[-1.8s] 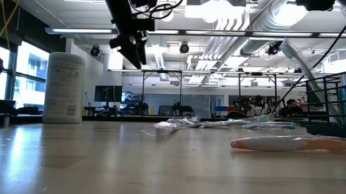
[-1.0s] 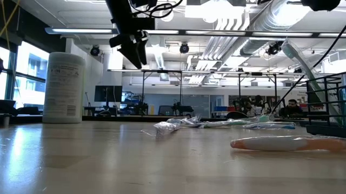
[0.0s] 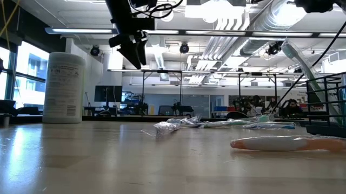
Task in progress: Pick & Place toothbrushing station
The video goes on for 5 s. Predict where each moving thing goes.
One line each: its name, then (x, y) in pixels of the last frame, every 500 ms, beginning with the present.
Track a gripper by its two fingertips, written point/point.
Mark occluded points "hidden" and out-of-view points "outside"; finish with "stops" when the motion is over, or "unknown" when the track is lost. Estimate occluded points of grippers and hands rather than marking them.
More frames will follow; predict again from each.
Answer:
wrapped green and white toothbrush: (314, 82) (313, 82) (312, 82) (313, 82) (310, 81) (310, 80) (318, 81) (322, 82) stops
bottle of blue mouthwash: (344, 90) (343, 91) (343, 92) (343, 96) (342, 99) (341, 101) (344, 102) hidden (344, 102) hidden hidden

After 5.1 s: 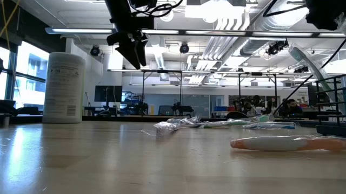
wrapped purple toothbrush: (165, 128) (165, 128) (165, 128) (165, 128) (165, 128) (167, 128) (161, 128) (139, 102) hidden hidden hidden
robot's left gripper: (144, 66)/(139, 69) (145, 67)/(139, 68) (139, 74)/(133, 69) (157, 83)/(155, 74) (167, 98)/(175, 91) (164, 126)/(176, 123) (155, 138)/(162, 139) (145, 121)/(146, 122) (153, 21)/(152, 23) outside outside
robot's right gripper: outside outside outside outside outside outside/(252, 2) (245, 3)/(250, 7) (244, 6)/(249, 11) outside/(244, 7) outside outside

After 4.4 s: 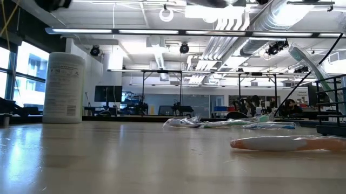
wrapped purple toothbrush: hidden hidden hidden hidden hidden hidden (246, 44) (285, 16) (312, 4) (330, 2) (333, 19)
robot's left gripper: outside outside outside outside outside outside outside (150, 9)/(129, 17) (124, 47)/(99, 42) (111, 42)/(81, 32) (116, 39)/(87, 29)

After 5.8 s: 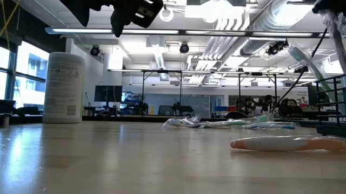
wrapped purple toothbrush: (338, 46) (342, 58) (342, 59) (338, 70) (335, 77) stops
robot's left gripper: (115, 34)/(84, 22) (115, 34)/(84, 23) (123, 28)/(92, 17) (123, 28)/(92, 17) (123, 29)/(92, 17) outside (213, 29)/(205, 21) (242, 47)/(240, 40) (251, 46)/(257, 39) (278, 76)/(295, 76) (288, 139)/(311, 149)
robot's right gripper: (315, 8)/(314, 9) (317, 28)/(316, 30) (317, 27)/(315, 32) (319, 23)/(311, 37) outside/(308, 5) outside outside outside outside outside outside

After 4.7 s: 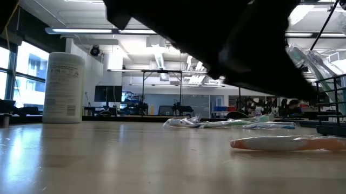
wrapped orange and white toothbrush: (292, 143) (292, 143) (287, 138) hidden hidden hidden hidden hidden hidden hidden hidden
robot's left gripper: (291, 94)/(311, 96) (280, 156)/(302, 166) (290, 143)/(293, 145) outside outside stops

